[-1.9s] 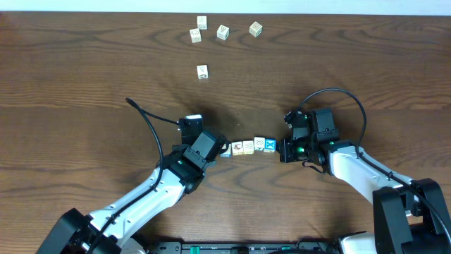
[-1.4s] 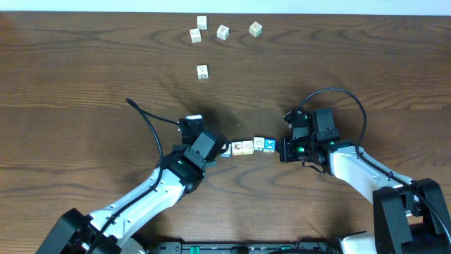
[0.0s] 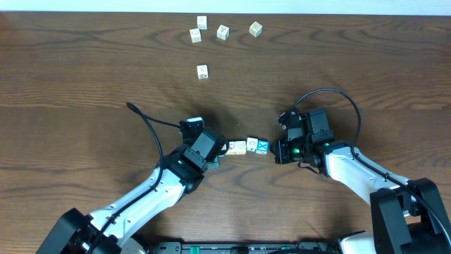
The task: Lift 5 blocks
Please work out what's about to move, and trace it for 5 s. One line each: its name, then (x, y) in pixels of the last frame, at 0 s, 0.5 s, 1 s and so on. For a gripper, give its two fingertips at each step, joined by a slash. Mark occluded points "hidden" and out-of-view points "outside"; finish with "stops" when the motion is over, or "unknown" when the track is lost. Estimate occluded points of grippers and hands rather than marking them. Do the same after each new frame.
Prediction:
robot's right gripper: (271, 148)/(271, 148) (275, 136)/(275, 136) (270, 116)/(270, 116) (248, 120)/(248, 120) (247, 129)/(247, 129) (242, 134)/(242, 134) (243, 135)/(243, 135) (242, 128)/(242, 128) (277, 125)/(277, 125) (276, 138)/(276, 138) (272, 142)/(272, 142)

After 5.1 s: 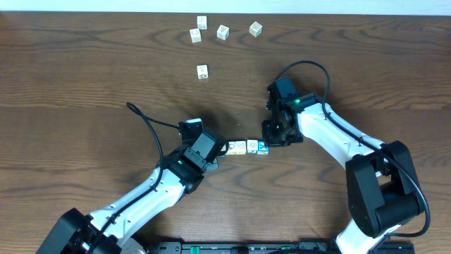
robot's left gripper: (199, 149)/(200, 149) (199, 149)/(200, 149) (203, 142)/(204, 142) (187, 145)/(188, 144) (201, 149)/(202, 149) (205, 149)/(206, 150) (207, 146)/(207, 146) stops
robot's right gripper: (271, 141)/(271, 141) (265, 143)/(265, 143) (265, 143)/(265, 143) (266, 143)/(266, 143) (266, 144)/(266, 144) (265, 144)/(265, 144) (265, 144)/(265, 144) (270, 149)/(270, 149) (264, 151)/(264, 151) (274, 159)/(274, 159) (261, 167)/(261, 167)

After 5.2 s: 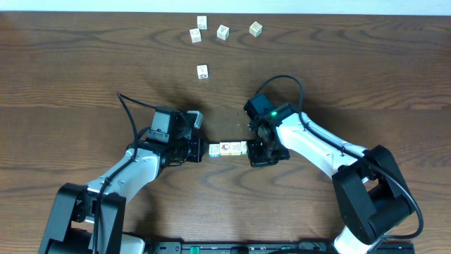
robot's left gripper: (207, 146)/(208, 146) (207, 146)/(207, 146) (207, 146)/(207, 146) (207, 146)/(207, 146) (207, 146)/(207, 146) (207, 146)/(207, 146) (206, 147)/(207, 147) (199, 146)/(200, 146) (196, 148)/(196, 148) (208, 167)/(209, 167) (213, 161)/(214, 161)
robot's right gripper: (259, 164)/(259, 164) (259, 162)/(259, 162) (258, 160)/(258, 160) (258, 158)/(258, 158) (258, 157)/(258, 157) (264, 164)/(264, 164) (279, 157)/(279, 157) (277, 151)/(277, 151) (273, 151)/(273, 151) stops

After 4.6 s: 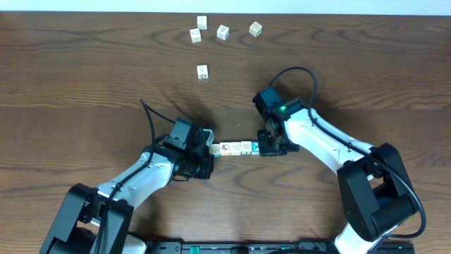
robot's left gripper: (211, 168)/(212, 168) (213, 161)/(214, 161) (213, 158)/(214, 158) (214, 156)/(215, 156) (223, 158)/(223, 158) (222, 155)/(223, 155) (200, 137)/(201, 137) (205, 131)/(206, 131) (206, 132)/(208, 132) stops

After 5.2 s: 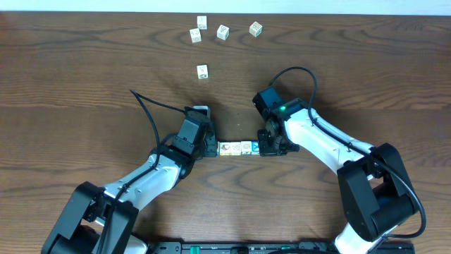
robot's left gripper: (208, 135)/(209, 135) (209, 137)/(210, 137) (208, 135)/(209, 135) (197, 138)/(198, 138) (201, 147)/(202, 146) (207, 145)/(208, 145) stops
robot's right gripper: (273, 151)/(273, 151) (273, 151)/(273, 151) (273, 151)/(273, 151) (273, 151)/(273, 151) (273, 151)/(273, 151) (272, 150)/(272, 150) (271, 149)/(271, 149) (264, 146)/(264, 146) (266, 153)/(266, 153) (266, 151)/(266, 151) (264, 147)/(264, 147)

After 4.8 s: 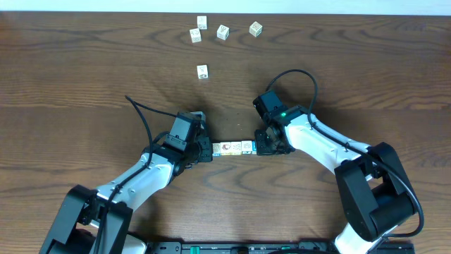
robot's right gripper: (267, 148)/(267, 148) (261, 144)/(261, 144) (260, 146)/(260, 146) (261, 146)/(261, 146) (259, 147)/(259, 147) (258, 147)/(258, 147) (258, 147)/(258, 147) (256, 146)/(256, 146) (256, 147)/(256, 147) (255, 145)/(255, 145) (253, 143)/(253, 143)

